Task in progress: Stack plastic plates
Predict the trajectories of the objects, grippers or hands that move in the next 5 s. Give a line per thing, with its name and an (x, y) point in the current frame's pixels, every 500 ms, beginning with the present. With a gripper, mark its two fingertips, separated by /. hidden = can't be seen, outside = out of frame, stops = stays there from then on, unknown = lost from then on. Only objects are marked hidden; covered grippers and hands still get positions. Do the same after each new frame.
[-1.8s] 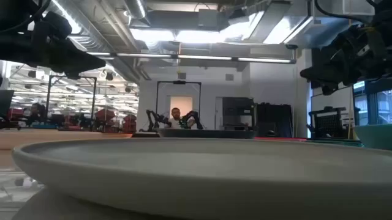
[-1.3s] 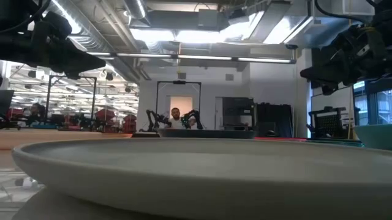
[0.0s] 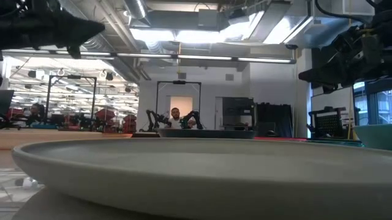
light grey plate: (211, 176) (211, 176) (211, 176) (211, 176) (211, 176) (211, 176) (211, 176) (209, 176) (202, 173) (206, 103) (251, 28)
left gripper: (105, 26)/(103, 29) (108, 21)/(107, 24) (123, 10)/(121, 13) (123, 2)/(121, 3) (118, 0)/(115, 0) stops
right gripper: (298, 75)/(300, 78) (298, 68)/(300, 70) (299, 42)/(302, 45) (281, 25)/(284, 28) (261, 57)/(285, 58) (261, 109)/(289, 108) (264, 146)/(281, 146) (254, 148)/(265, 148) (238, 135)/(247, 136) (227, 81)/(235, 85) (230, 22)/(238, 27)

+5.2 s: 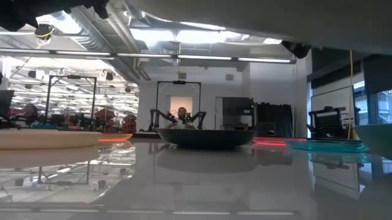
light grey plate: (282, 15) (306, 9) (190, 153) (195, 170) (195, 174) (196, 178) (196, 182) stops
deep green plate: (380, 139) (380, 139) hidden (382, 139) (382, 139) (382, 139) (382, 139) (382, 139) (382, 139) (380, 139) (366, 110)
right gripper: (236, 6)/(244, 12) (245, 0)/(252, 3) (226, 86)/(235, 89) (227, 122)/(236, 124) (281, 120)/(292, 120) (335, 118)/(347, 116) (381, 118)/(391, 115) (391, 125)/(391, 122) (391, 131)/(391, 131) (391, 134)/(391, 134) (385, 102)/(391, 102)

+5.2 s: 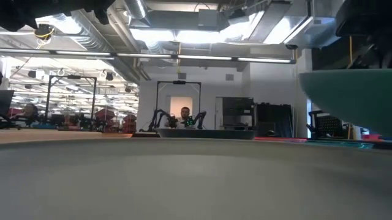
deep green plate: (360, 98) (319, 45) (287, 51) (258, 74) (229, 98) (202, 121) stops
left gripper: (124, 0)/(121, 0) (128, 0)/(125, 0) (131, 0)/(128, 1) (136, 5)/(133, 8) (141, 11)/(140, 16) (146, 17)/(146, 24) (159, 45)/(148, 50) (172, 74)/(150, 77) (175, 107)/(154, 113) (172, 128)/(159, 135) (170, 117)/(163, 122)
right gripper: (383, 89)/(391, 89) (340, 26)/(349, 28) (321, 37)/(330, 40) (305, 34)/(316, 40) (288, 23)/(301, 33) (272, 12)/(288, 26) (252, 16)/(263, 20) (231, 19)/(238, 13) (228, 21)/(233, 14) (228, 22)/(233, 15) (227, 26)/(234, 21)

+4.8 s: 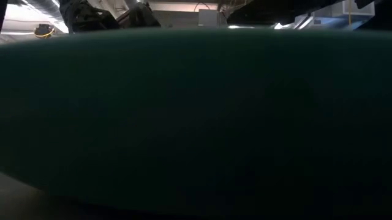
left gripper: (169, 130)/(163, 134) (170, 98)/(164, 103) (149, 45)/(144, 49) (128, 28)/(122, 33) (120, 33)/(102, 27) (99, 35)/(62, 23) (44, 54)/(17, 56) (6, 88)/(0, 90) (0, 121)/(0, 127) (0, 125)/(0, 130) (24, 24)/(28, 35)
right gripper: (227, 21)/(233, 15) (228, 34)/(235, 29) (275, 51)/(284, 50) (294, 60)/(303, 60) (292, 62)/(301, 62) (287, 64)/(297, 64) (285, 64)/(294, 64) (282, 64)/(292, 64) stops

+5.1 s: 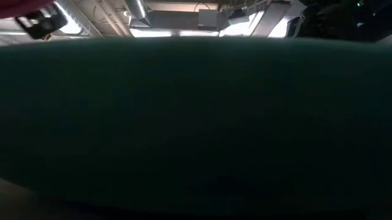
crimson plate: (21, 6) (108, 18) (230, 26) hidden hidden hidden hidden hidden hidden hidden hidden
left gripper: (28, 9)/(32, 21) (108, 26)/(105, 35) (192, 54)/(184, 63) (181, 68)/(161, 79) (136, 54)/(108, 60) (83, 71)/(50, 78) (63, 102)/(37, 112) (46, 125)/(29, 137) (40, 131)/(32, 140) (53, 110)/(49, 116) (88, 59)/(83, 65)

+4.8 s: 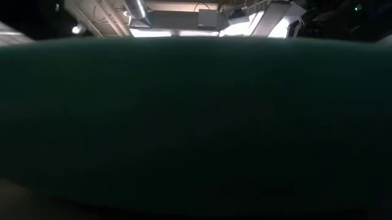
transparent turquoise plate: hidden hidden hidden hidden hidden hidden hidden hidden hidden (240, 25) (234, 35)
left gripper: (80, 70)/(75, 76) (104, 35)/(100, 41) (137, 34)/(123, 45) (161, 50)/(136, 64) (121, 38)/(114, 50) (97, 29)/(102, 38) (97, 28)/(103, 37) (100, 30)/(102, 36) (100, 30)/(100, 35) (98, 29)/(101, 34) (96, 26)/(105, 35)
right gripper: (281, 70)/(290, 70) (280, 70)/(289, 70) (279, 70)/(288, 70) (283, 76)/(294, 76) (301, 105)/(319, 105) (327, 132)/(346, 134) (341, 142)/(350, 144) (323, 119)/(330, 122) (308, 62)/(313, 67) (300, 30)/(305, 34) (299, 44)/(305, 49)

